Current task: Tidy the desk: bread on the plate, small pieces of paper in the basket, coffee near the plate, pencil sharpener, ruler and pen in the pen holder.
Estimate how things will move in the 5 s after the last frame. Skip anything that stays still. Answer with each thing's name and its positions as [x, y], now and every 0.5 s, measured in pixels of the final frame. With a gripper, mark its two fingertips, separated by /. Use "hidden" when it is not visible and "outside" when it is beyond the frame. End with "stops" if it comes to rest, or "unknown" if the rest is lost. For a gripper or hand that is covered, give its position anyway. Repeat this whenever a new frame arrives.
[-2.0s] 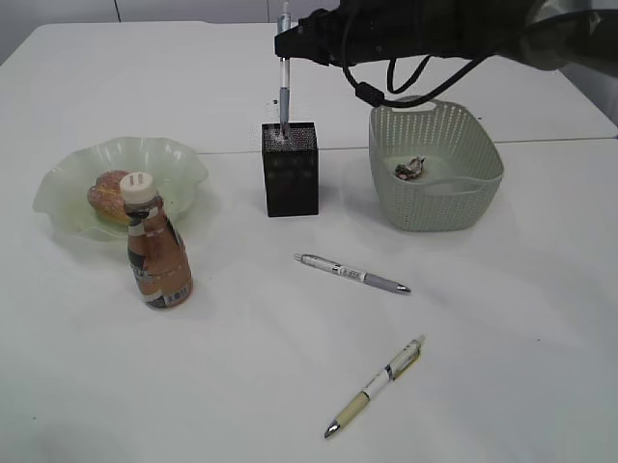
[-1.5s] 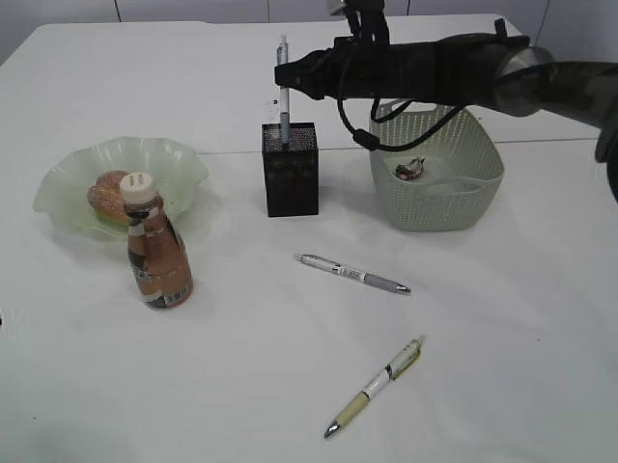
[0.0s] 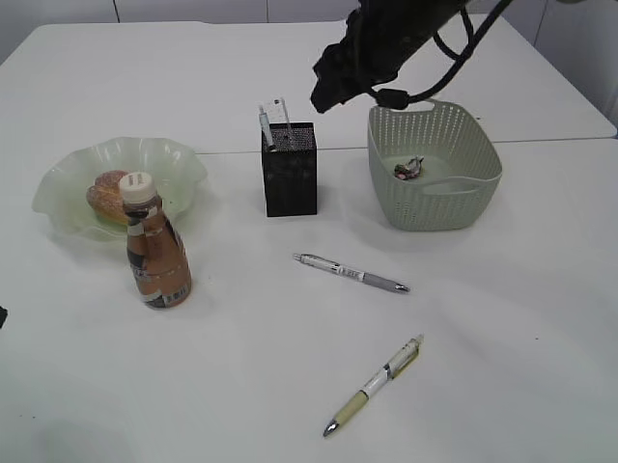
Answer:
grey and clear pen: [351, 273] [351, 273] [351, 273] [351, 273] [351, 273] [351, 273] [352, 273] [344, 264] [318, 207] [302, 114] [292, 68]
robot's left gripper: outside outside/[9, 311] outside/[11, 303] outside/[5, 303] outside/[8, 293] outside/[8, 292] outside/[8, 290] outside/[9, 289] outside/[9, 289] outside/[7, 297] outside/[6, 300]
robot's right gripper: [315, 102]/[333, 95] [328, 160]/[341, 146] [309, 209]/[318, 192] [312, 243]/[321, 227] [314, 257]/[322, 240] [316, 265]/[324, 248] [317, 272]/[325, 255] [318, 264]/[320, 259] [289, 207]/[292, 203] [285, 71]/[288, 70] [280, 12]/[284, 10]

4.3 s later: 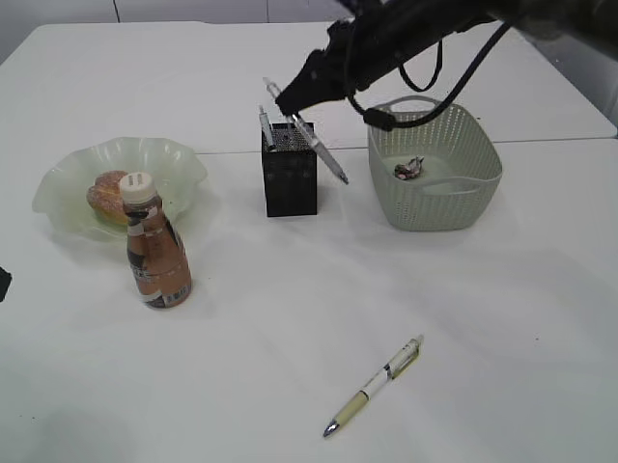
grey and clear pen: [306, 130] [296, 84] [289, 64] [286, 80] [284, 113] [281, 156] stops
robot's right gripper: [285, 111]/[288, 110] [277, 10]/[281, 9] [279, 35]/[283, 35] [280, 51]/[284, 50] [275, 68]/[284, 65] [283, 77]/[296, 77] [268, 110]/[287, 111] [247, 111]/[269, 111] [336, 267]/[360, 262] [366, 338]/[394, 347] [338, 328]/[360, 346]

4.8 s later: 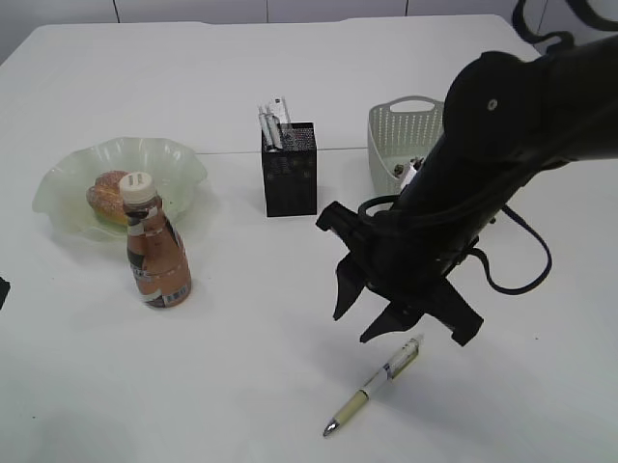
yellow and white pen: [375, 386] [375, 386] [375, 386] [375, 386] [375, 388] [365, 364] [362, 257] [368, 134] [342, 76] [343, 72] [331, 73]
robot's right gripper: [338, 312]/[361, 330] [377, 341]/[405, 357] [390, 348]/[425, 368] [381, 353]/[414, 373] [382, 364]/[411, 383] [389, 368]/[396, 373] [358, 222]/[364, 226] [396, 86]/[402, 90] [347, 46]/[352, 48] [320, 40]/[325, 40] [331, 55]/[336, 54]

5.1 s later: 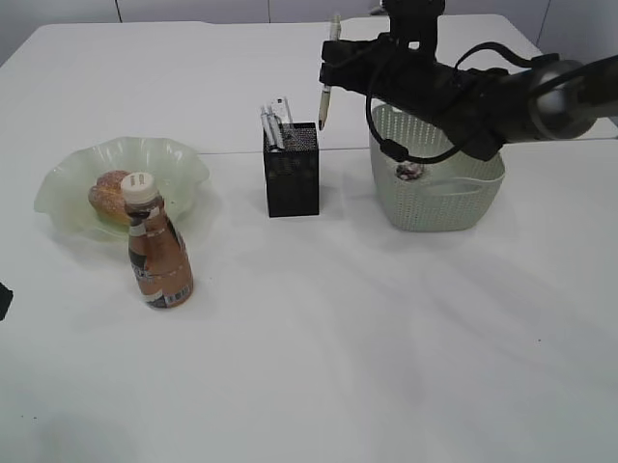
yellow and white pen: [328, 73] [316, 77] [310, 79] [305, 87] [306, 119] [307, 150] [307, 156] stops
robot's left gripper: outside/[7, 314] outside/[7, 314] outside/[7, 314] outside/[7, 314] outside/[7, 314] outside/[7, 314] outside/[10, 304] outside/[10, 303] outside/[5, 295] outside outside
robot's right gripper: [330, 50]/[335, 50] [317, 55]/[322, 54] [307, 57]/[311, 56] [302, 64]/[306, 63] [297, 82]/[310, 78] [316, 90]/[337, 87] [297, 65]/[319, 65] [302, 60]/[324, 63] [346, 5]/[373, 10] [378, 0]/[407, 6] outside/[470, 0]

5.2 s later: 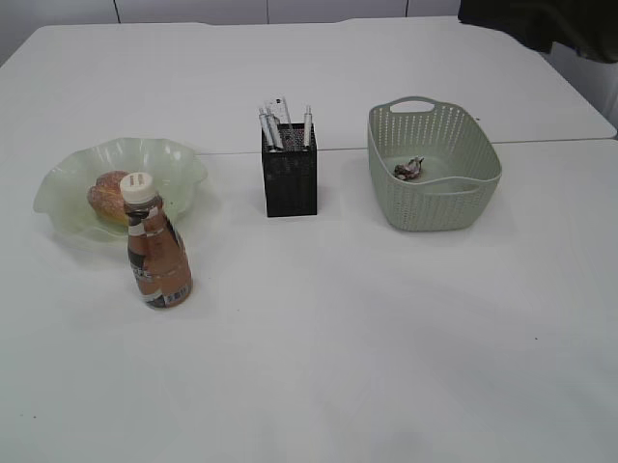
robot's right gripper: [466, 2]/[501, 9] [511, 7]/[546, 13] [542, 47]/[577, 50] [557, 79]/[591, 80] [556, 80]/[590, 80] [550, 85]/[583, 85] [555, 53]/[589, 51] outside [448, 2]/outside outside outside

